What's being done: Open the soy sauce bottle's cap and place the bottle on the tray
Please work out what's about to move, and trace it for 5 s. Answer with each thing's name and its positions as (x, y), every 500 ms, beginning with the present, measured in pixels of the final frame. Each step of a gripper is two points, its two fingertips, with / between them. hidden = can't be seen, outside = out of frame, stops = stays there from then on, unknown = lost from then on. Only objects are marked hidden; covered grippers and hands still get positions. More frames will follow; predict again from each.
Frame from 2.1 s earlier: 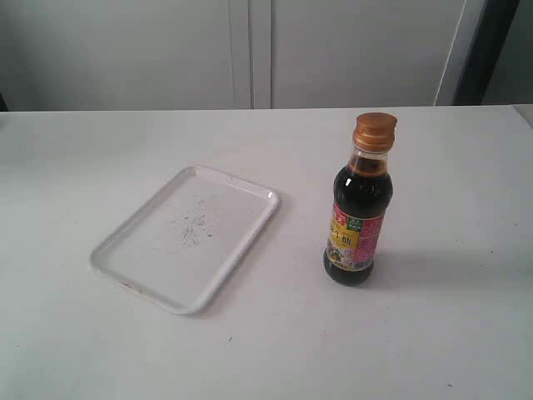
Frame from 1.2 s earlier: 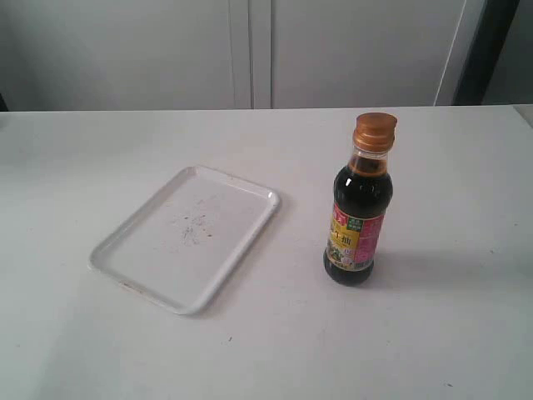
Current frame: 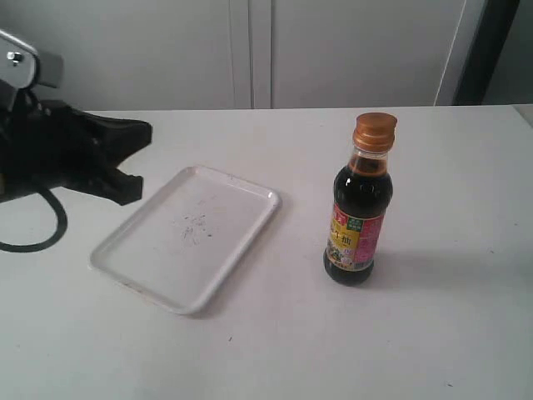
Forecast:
robot's left gripper: (152, 128)/(155, 129) (226, 134)/(263, 166) (258, 148)/(297, 192) (308, 168)/(347, 219) (333, 171)/(372, 219) (344, 166)/(383, 208) (369, 179)/(408, 221) (373, 199)/(400, 230) stops

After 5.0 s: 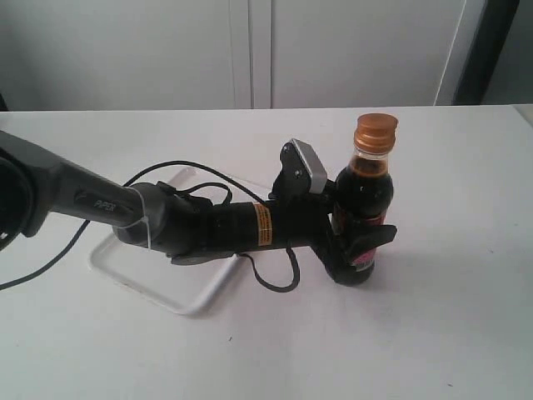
robot's right gripper: outside outside outside (446, 181)/(446, 181) (399, 153)/(399, 153) (373, 162)/(373, 162) (371, 155)/(371, 155) (371, 147)/(371, 147) (372, 144)/(372, 144) (409, 56)/(409, 56) (463, 93)/(463, 93)

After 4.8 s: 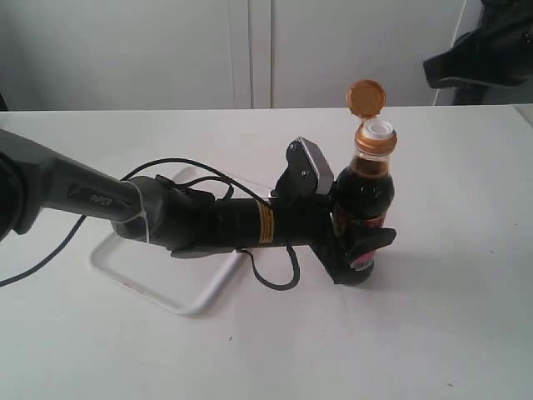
soy sauce bottle with orange flip cap: (360, 202) (356, 191) (335, 177) (287, 160) (240, 142) (202, 136) (188, 151) (185, 150) (183, 157) (181, 163) (178, 167)
robot's left gripper: (372, 204)/(397, 239) (367, 196)/(392, 233) (370, 156)/(399, 194) (328, 141)/(358, 176) (255, 132)/(284, 156) (213, 134)/(242, 154) (203, 147)/(231, 167) (199, 144)/(229, 165) (193, 154)/(224, 173) (191, 162)/(222, 181) (189, 162)/(220, 177)
robot's right gripper: (431, 82)/(431, 82) (500, 70)/(501, 70) (504, 107)/(504, 107) (488, 132)/(488, 132) (442, 138)/(442, 138) (433, 171)/(434, 171) (427, 197)/(427, 197) stops

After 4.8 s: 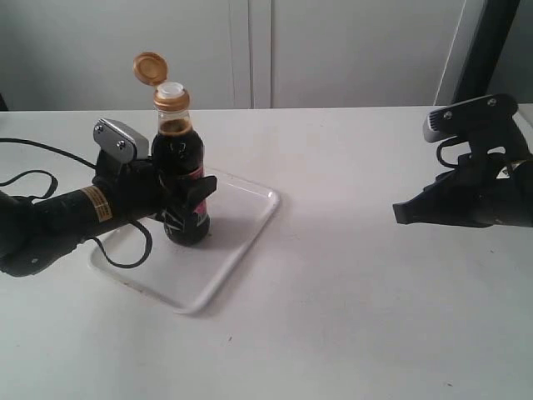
robot's left gripper: (190, 162)/(221, 178) (186, 158)/(222, 172) (179, 151)/(220, 168) (178, 129)/(219, 148) (163, 100)/(209, 121) (146, 82)/(201, 100) (127, 35)/(188, 53) (86, 22)/(116, 31) (37, 55)/(41, 56) outside outside
robot's right gripper: (427, 196)/(427, 196) (427, 196)/(427, 196) (427, 196)/(427, 196) (427, 196)/(427, 196) (427, 196)/(427, 196) (427, 197)/(427, 197) (427, 197)/(427, 197) (427, 193)/(427, 193) (413, 162)/(413, 162) (417, 159)/(417, 159) (490, 204)/(490, 204)

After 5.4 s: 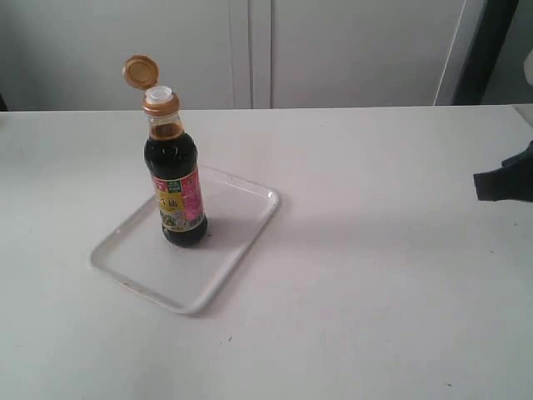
robot's right gripper: (506, 169)/(506, 169) outside outside stops

